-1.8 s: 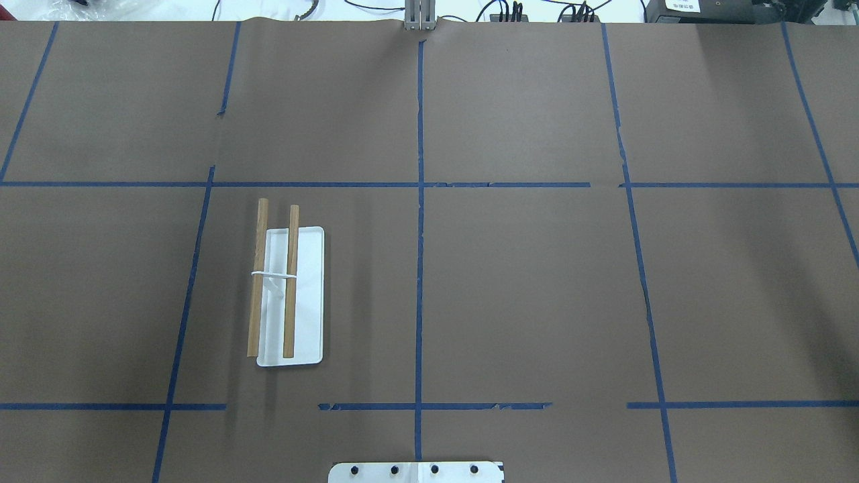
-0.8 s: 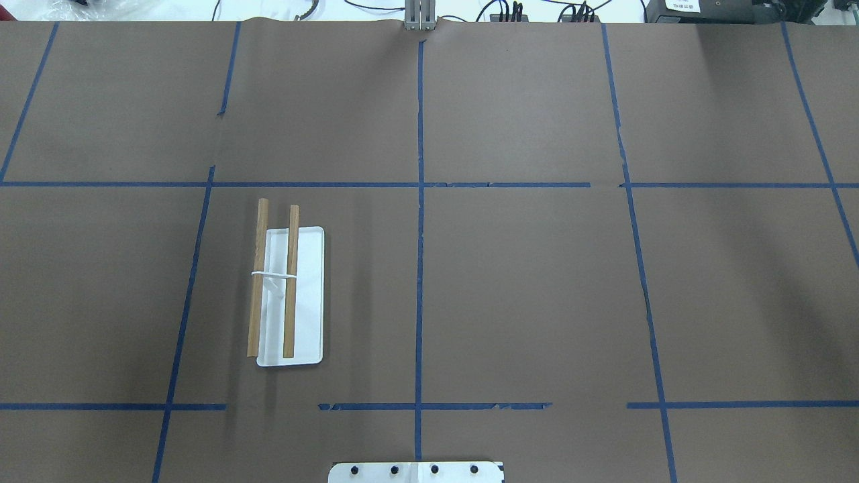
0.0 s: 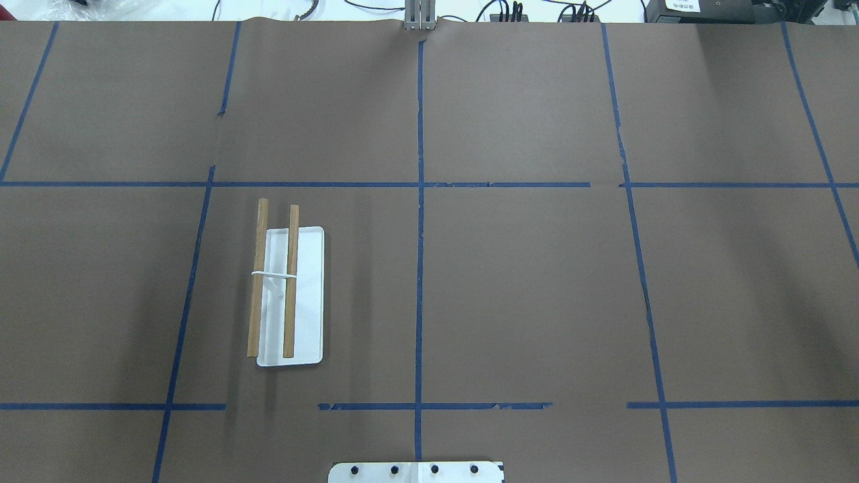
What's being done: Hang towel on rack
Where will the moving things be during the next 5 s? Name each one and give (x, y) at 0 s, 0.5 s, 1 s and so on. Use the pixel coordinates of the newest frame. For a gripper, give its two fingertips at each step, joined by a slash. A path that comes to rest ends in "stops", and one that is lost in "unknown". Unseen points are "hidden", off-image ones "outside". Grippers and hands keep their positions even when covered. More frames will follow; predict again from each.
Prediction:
purple towel: hidden hidden hidden hidden hidden hidden hidden hidden hidden (844, 176) (776, 138)

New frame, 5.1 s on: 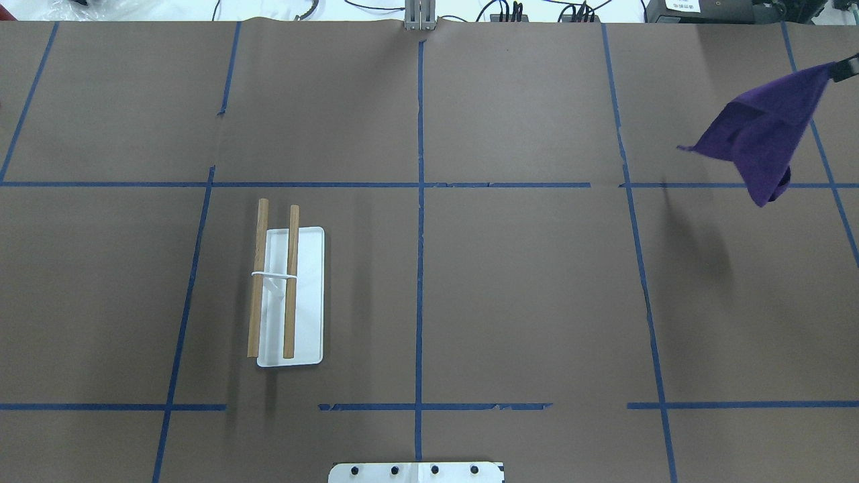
purple towel: (762, 130) (582, 143) (492, 190) (462, 204) (446, 203) (432, 210) (399, 233) (353, 249) (301, 260) (268, 254) (287, 255)
robot's left gripper: outside/(1, 109) (133, 100)/(175, 86) (299, 130)/(339, 102) (372, 173)/(407, 142) (401, 187)/(437, 155) (425, 172)/(426, 171) (400, 180)/(401, 179) (322, 211)/(323, 211) (240, 244)/(241, 244) (201, 245)/(205, 245) (138, 218)/(175, 226)
robot's right gripper: (829, 77)/(830, 76) (636, 106)/(637, 106) (517, 146)/(518, 146) (470, 156)/(471, 155) (464, 159)/(464, 159) (461, 161)/(462, 161) (456, 205)/(484, 194) (520, 208)/(576, 188) (625, 197)/(677, 169) (676, 191)/(728, 163) (754, 203)/(811, 182)

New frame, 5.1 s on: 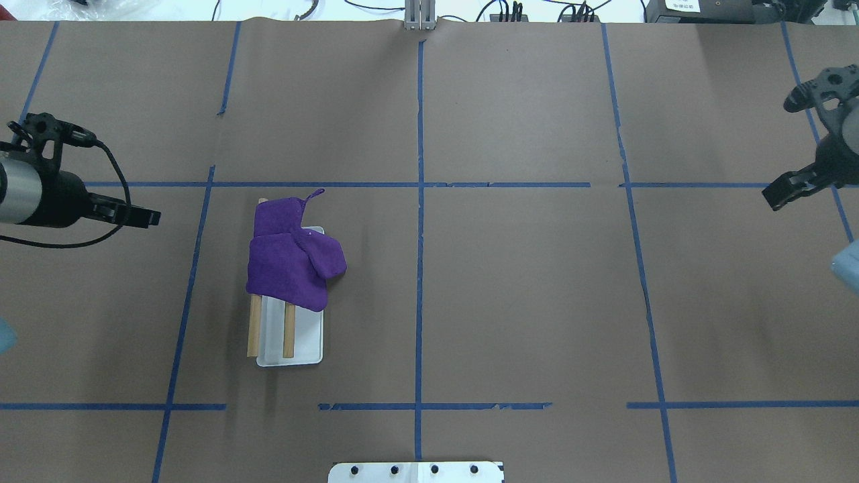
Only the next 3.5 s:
robot's left gripper: (115, 206)/(158, 219) outside/(9, 175) outside outside outside stops
robot's right gripper: (774, 204)/(832, 184) outside outside outside outside stops

